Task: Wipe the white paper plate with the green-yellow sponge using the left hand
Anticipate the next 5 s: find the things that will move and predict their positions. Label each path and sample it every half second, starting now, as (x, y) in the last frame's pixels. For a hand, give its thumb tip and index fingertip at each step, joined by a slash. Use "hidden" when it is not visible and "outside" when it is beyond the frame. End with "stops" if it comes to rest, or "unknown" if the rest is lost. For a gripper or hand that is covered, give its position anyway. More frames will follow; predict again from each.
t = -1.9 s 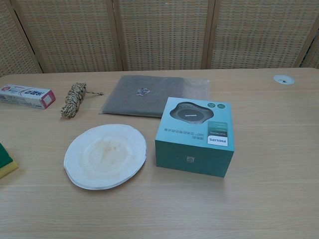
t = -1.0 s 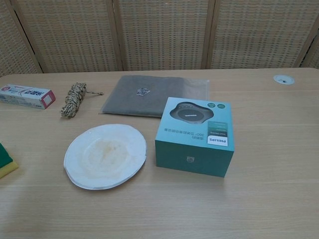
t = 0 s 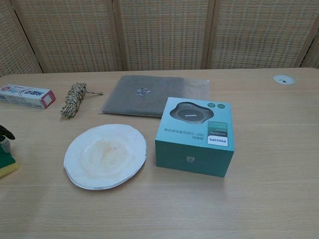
green-yellow sponge: (3, 162) (6, 159) (18, 135) (81, 126) (99, 142) (110, 147) (116, 144) (116, 151) (113, 136) (107, 136) (103, 144)
left robot hand: (0, 172)/(7, 151) (1, 169)/(9, 149) (6, 147)/(27, 123) (73, 135)/(87, 113) (93, 151)/(105, 130) (104, 156)/(113, 136) (110, 154)/(118, 135) (111, 161)/(117, 141) (109, 146)/(112, 127) (104, 145)/(106, 128) (101, 154)/(103, 137)

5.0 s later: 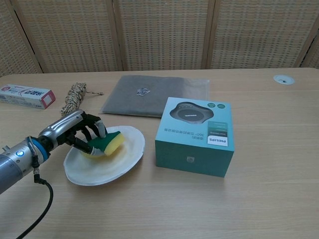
green-yellow sponge: (103, 144) (109, 130) (111, 140) (114, 139) (119, 147) (117, 136) (106, 137) (106, 142) (83, 116) (50, 114) (40, 123)
left robot hand: (101, 154)/(103, 137) (106, 140)/(108, 122) (108, 150)/(110, 132) (111, 149)/(113, 131) (116, 157)/(118, 139) (115, 146)/(116, 128) (105, 146)/(107, 129) (106, 151)/(107, 134) (82, 124)/(84, 108) (45, 124)/(52, 106) outside

